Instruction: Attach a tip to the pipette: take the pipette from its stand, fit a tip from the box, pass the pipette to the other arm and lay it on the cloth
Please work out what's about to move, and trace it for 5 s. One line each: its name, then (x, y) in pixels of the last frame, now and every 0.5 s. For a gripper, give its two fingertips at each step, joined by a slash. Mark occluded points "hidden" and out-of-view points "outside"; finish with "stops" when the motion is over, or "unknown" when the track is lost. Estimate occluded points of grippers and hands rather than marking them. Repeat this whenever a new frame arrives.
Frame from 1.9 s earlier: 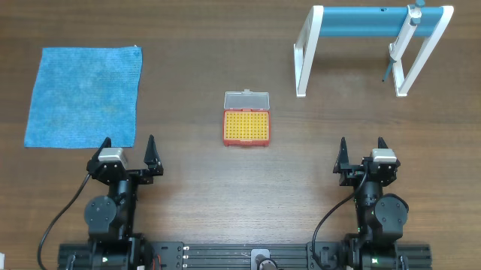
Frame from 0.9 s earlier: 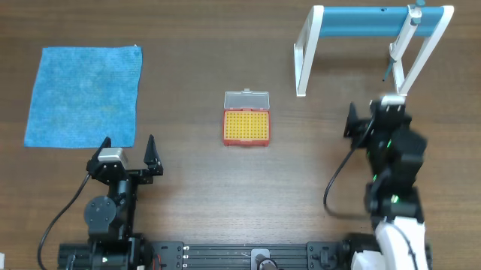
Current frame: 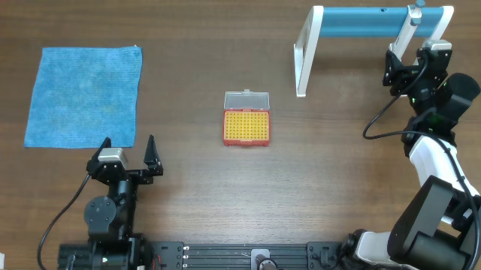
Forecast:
white and blue pipette: (404, 38) (404, 38) (404, 38) (406, 38) (413, 33) (356, 54) (284, 82) (240, 100) (239, 101) stops
robot's right gripper: (390, 51)/(418, 50) (388, 42)/(415, 40) (393, 40)/(406, 39) (397, 40)/(403, 39) (405, 31)/(411, 31) (323, 29)/(328, 25) (232, 101)/(234, 97) (233, 102)/(235, 97) (233, 103)/(235, 99) (232, 105)/(234, 101) (231, 107)/(233, 103)

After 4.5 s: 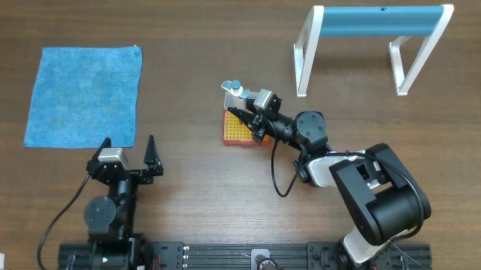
white and blue pipette: (238, 101) (237, 103) (237, 106) (235, 91) (233, 76) (233, 66) (235, 68) (234, 76) (234, 82) stops
yellow pipette tip: (241, 124) (241, 124) (241, 124) (240, 118) (238, 111) (238, 115) (240, 131) (243, 142) (245, 149) (245, 151) (245, 154)
robot's left gripper: (110, 135)/(150, 133) (110, 135)/(150, 133) (110, 135)/(150, 133) (110, 135)/(150, 133) (110, 135)/(150, 133) (110, 135)/(150, 133) (121, 133)/(157, 134) (162, 135)/(160, 144) (180, 79)/(188, 88) (244, 52)/(244, 68) (252, 63)/(252, 66)
robot's right gripper: (232, 105)/(234, 101) (231, 107)/(233, 103) (232, 109)/(234, 104) (232, 107)/(235, 103) (232, 88)/(234, 83) (223, 58)/(225, 54) (226, 83)/(227, 79) (227, 93)/(227, 89) (227, 100)/(227, 97) stops

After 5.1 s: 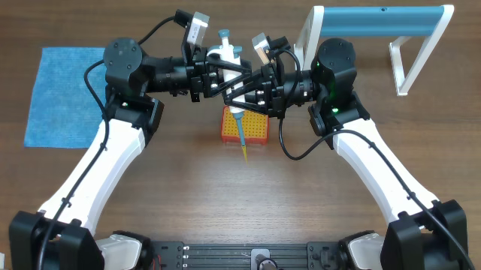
white and blue pipette: (232, 83) (224, 83) (197, 84) (154, 90) (109, 93) (82, 85) (104, 78) (108, 80) (113, 83) (121, 84) (125, 84)
yellow pipette tip: (245, 154) (239, 153) (216, 154) (169, 164) (116, 162) (85, 142) (100, 126) (106, 128) (111, 133) stops
robot's left gripper: (252, 62)/(252, 66) (235, 51)/(235, 55) (212, 67)/(216, 66) (133, 65)/(140, 63) (100, 71)/(107, 69) (85, 77)/(91, 76) (103, 58)/(109, 58) (111, 63)/(117, 63) (117, 67)/(123, 67) (110, 70)/(141, 68) (96, 2)/(140, 5)
robot's right gripper: (225, 97)/(225, 95) (244, 99)/(241, 80) (339, 56)/(346, 33) (416, 46)/(440, 26) (345, 128)/(391, 114) (372, 166)/(431, 166) (361, 138)/(405, 142) (354, 140)/(394, 143) stops

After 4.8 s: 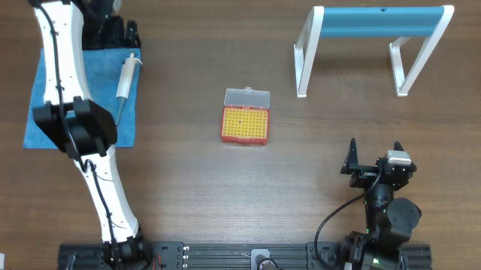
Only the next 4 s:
robot's left gripper: (106, 42)/(140, 39) (19, 35)/(88, 39) outside/(68, 148) (66, 131)/(121, 131) (112, 128)/(155, 131) (120, 134)/(159, 135) stops
robot's right gripper: (354, 140)/(394, 143) (354, 140)/(394, 143) (355, 140)/(395, 144) (355, 140)/(395, 144) (355, 140)/(395, 144) (355, 140)/(395, 144) (349, 140)/(389, 142) (332, 142)/(371, 139) (332, 142)/(371, 139)

